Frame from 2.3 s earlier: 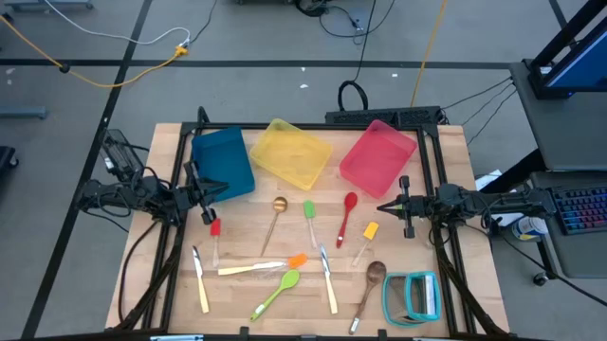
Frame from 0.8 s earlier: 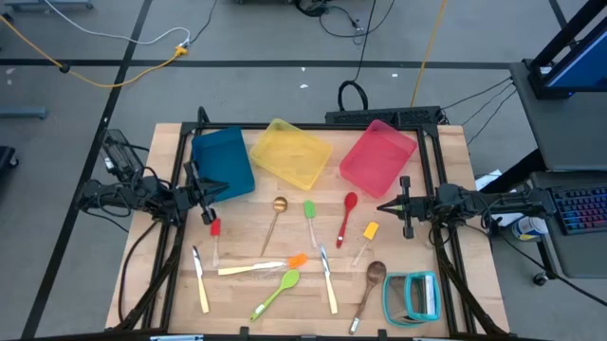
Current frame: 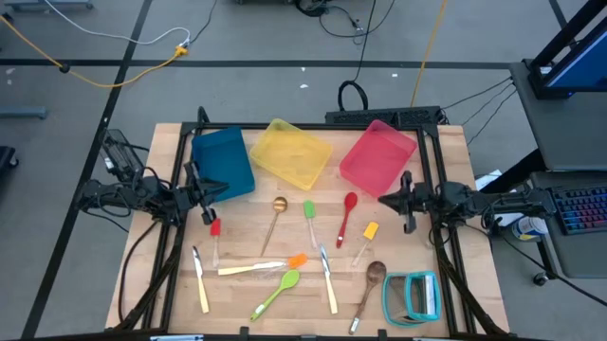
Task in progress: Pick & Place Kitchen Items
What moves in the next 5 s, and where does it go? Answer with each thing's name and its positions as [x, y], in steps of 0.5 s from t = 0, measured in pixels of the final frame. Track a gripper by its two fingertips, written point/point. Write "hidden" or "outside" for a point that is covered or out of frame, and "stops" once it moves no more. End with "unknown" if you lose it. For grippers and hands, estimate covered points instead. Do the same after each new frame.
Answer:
robot's left gripper: [230, 185]/[231, 188] [228, 186]/[229, 189] [224, 178]/[224, 181] [235, 177]/[235, 180] [238, 179]/[239, 182] [238, 179]/[239, 182] [240, 183]/[240, 186] [254, 190]/[254, 201] [264, 198]/[267, 207] [274, 209]/[278, 217] [275, 217]/[280, 224]
robot's right gripper: [377, 201]/[377, 201] [380, 189]/[380, 189] [377, 185]/[377, 185] [369, 176]/[369, 175] [368, 181]/[368, 181] [378, 183]/[378, 182] [385, 183]/[385, 182] [351, 184]/[352, 182] [331, 191]/[333, 180] stops

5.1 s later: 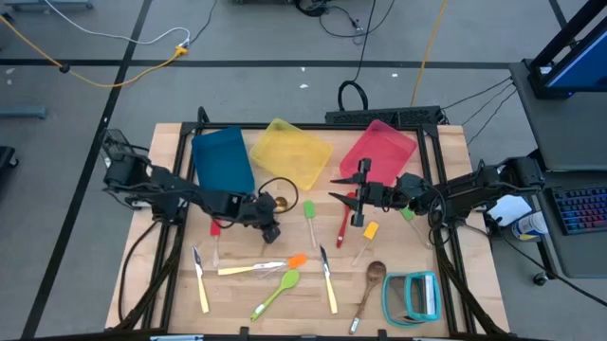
gold metal spoon: [273, 224] [273, 224] [274, 223] [270, 214] [258, 194] [241, 173] [228, 163] [224, 165] stops
robot's left gripper: [275, 217]/[280, 224] [276, 214]/[278, 218] [275, 212]/[276, 214] [279, 208]/[280, 208] [267, 188]/[267, 188] [245, 163]/[246, 163] [230, 151]/[230, 151] [227, 153]/[228, 153] [226, 158]/[227, 158] stops

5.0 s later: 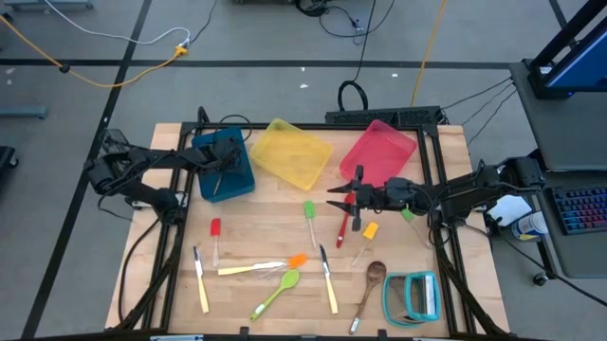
red plastic spoon: [346, 218] [346, 218] [346, 218] [346, 218] [346, 218] [346, 218] [346, 218] [345, 218] [344, 216] [346, 212] [339, 204]
robot's left gripper: [228, 161]/[230, 162] [232, 157]/[234, 158] [241, 154]/[243, 155] [248, 152]/[250, 153] [249, 155]/[251, 156] stops
robot's right gripper: [326, 200]/[327, 191] [327, 195]/[328, 187] [317, 197]/[319, 190] [303, 212]/[306, 203] [324, 192]/[330, 187] [347, 209]/[354, 208] [346, 213]/[352, 212] [341, 216]/[348, 215] [342, 210]/[345, 209] [342, 206]/[344, 206] [333, 199]/[334, 199]

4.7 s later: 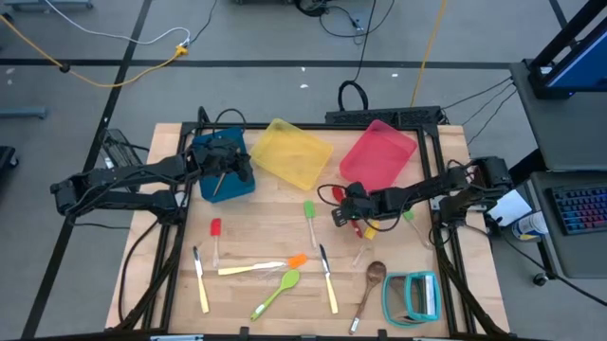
red plastic spoon: [347, 210] [334, 200] [322, 189] [310, 182] [302, 182] [298, 185] stops
robot's left gripper: [249, 155]/[251, 156] [250, 164]/[252, 166] [261, 179]/[262, 181] [278, 195]/[278, 198] [295, 193]/[295, 196] [297, 192]/[297, 195] [297, 189]/[297, 198] [299, 183]/[300, 195] [307, 186]/[308, 198] [310, 189]/[310, 195] [310, 191]/[310, 194]
robot's right gripper: [342, 205]/[343, 205] [327, 195]/[328, 194] [318, 188]/[319, 186] [309, 177]/[309, 175] [301, 180]/[301, 179] [296, 185]/[297, 183] [296, 185]/[296, 183] [296, 185]/[296, 183] [296, 185]/[297, 183] [296, 185]/[296, 183] [295, 190]/[296, 183]

